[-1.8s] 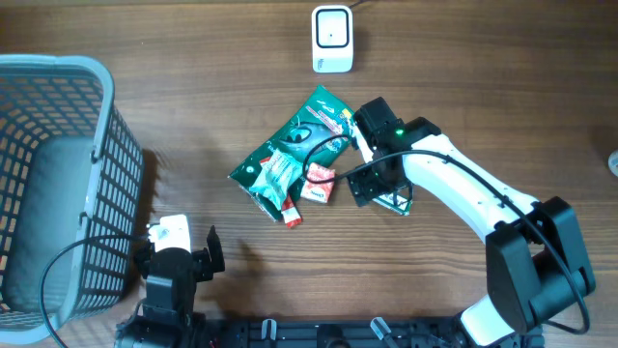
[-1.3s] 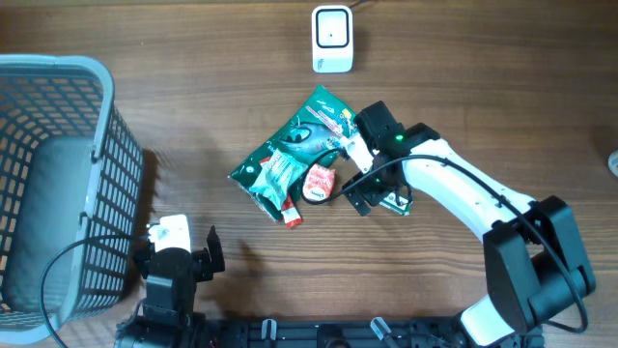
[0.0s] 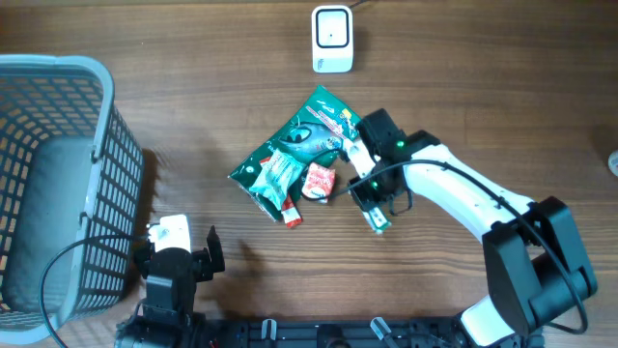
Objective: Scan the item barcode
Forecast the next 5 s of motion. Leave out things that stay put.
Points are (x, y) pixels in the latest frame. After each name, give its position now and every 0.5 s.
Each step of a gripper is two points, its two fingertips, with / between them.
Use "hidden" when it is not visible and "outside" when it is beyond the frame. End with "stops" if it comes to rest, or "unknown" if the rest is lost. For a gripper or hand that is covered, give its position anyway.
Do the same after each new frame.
small green gum pack: (372, 210) (317, 210) hidden hidden hidden hidden (334, 30) (445, 35) hidden hidden (581, 111)
robot's right gripper: (357, 201)/(362, 198) (301, 196)/(305, 195) (316, 188)/(322, 187) (335, 156)/(336, 155) (346, 34)/(347, 33) (348, 20)/(349, 19) (328, 32)/(329, 31) (441, 37)/(443, 37) (581, 111)/(594, 113) (516, 48)/(552, 80) (356, 152)/(392, 172)

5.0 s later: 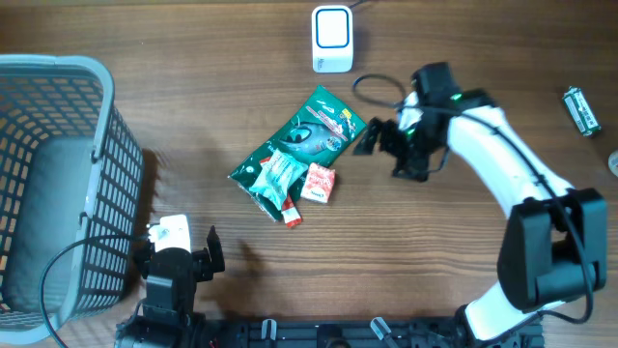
red and white tissue pack: (318, 183) (318, 183) (318, 183) (318, 184) (320, 174) (326, 190) (359, 149) (376, 112) (370, 79) (363, 46) hidden
robot's right gripper: (356, 152)/(392, 172) (321, 175)/(360, 188) (313, 177)/(343, 181) (324, 185)/(325, 185) (322, 171)/(323, 170) (331, 190)/(332, 190) (360, 196)/(361, 196) (385, 81)/(387, 81) (371, 18)/(373, 17) (359, 34)/(360, 33) (477, 69)/(479, 69)

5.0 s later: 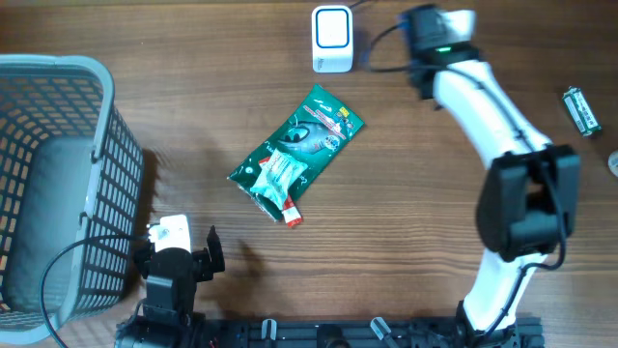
red stick sachet: (280, 192) (280, 192) (280, 192) (280, 192) (278, 191) (274, 188) (270, 186) stops
robot's right gripper: (477, 69)/(479, 69) (589, 133)/(595, 136) (488, 57)/(525, 87) (275, 157)/(306, 170) (276, 177)/(311, 195) (276, 175)/(296, 187) (277, 174)/(303, 188) (276, 171)/(302, 184) (271, 160)/(299, 176) (272, 161)/(297, 178) (267, 156)/(294, 174)

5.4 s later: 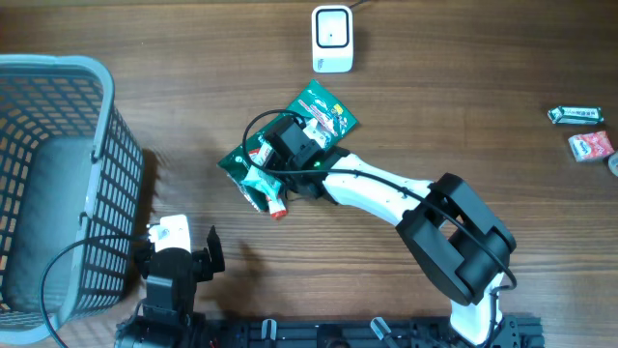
light teal wipes pouch: (267, 173) (289, 179) (336, 180) (346, 148) (356, 107) (366, 66) (356, 37) (377, 31) (541, 84) (574, 101) hidden
robot's right gripper: (269, 163)/(281, 172) (301, 178)/(302, 179) (346, 178)/(346, 179) (349, 161)/(349, 163) (347, 150)/(347, 151) (376, 117)/(377, 118) (357, 26)/(357, 27) (370, 31)/(370, 32) (583, 102)/(583, 103) (588, 42)/(592, 85) (343, 48)/(365, 78)

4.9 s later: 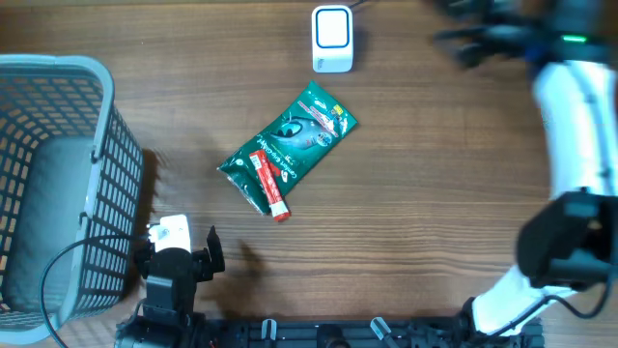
red stick sachet: (269, 186) (269, 186) (269, 189) (300, 163) (339, 136) (356, 108) (362, 71) (368, 33) (425, 50) (516, 102) hidden
robot's right gripper: (403, 13)/(414, 46) (255, 177)/(296, 170) (262, 191)/(282, 187) (298, 189)/(298, 189) (344, 140)/(345, 140) (367, 118)/(368, 118) (353, 13)/(353, 13) (360, 24)/(361, 24) (463, 70)/(463, 70) (538, 117)/(569, 127) (417, 75)/(445, 107)

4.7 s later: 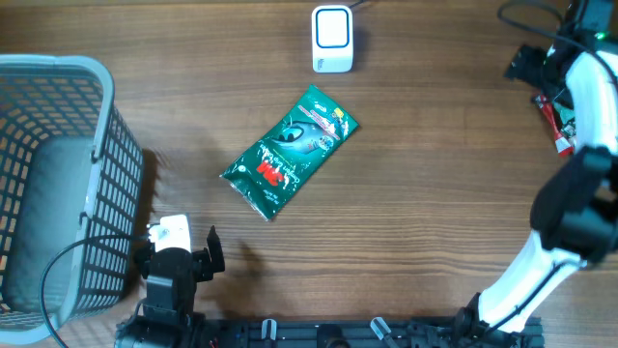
green 3M gloves bag: (290, 152) (290, 152) (290, 152) (287, 150) (301, 162) (338, 189) (339, 189) (341, 197) (338, 205) (334, 211) (330, 217)
robot's right gripper: (510, 69)/(553, 90) (340, 96)/(371, 121) (276, 121)/(309, 153) (282, 134)/(311, 165) (306, 168)/(307, 168) (348, 178)/(379, 198) (334, 173)/(365, 205) (342, 193)/(343, 194) (356, 228)/(357, 229) (329, 222)/(330, 223) (326, 221)/(327, 223)

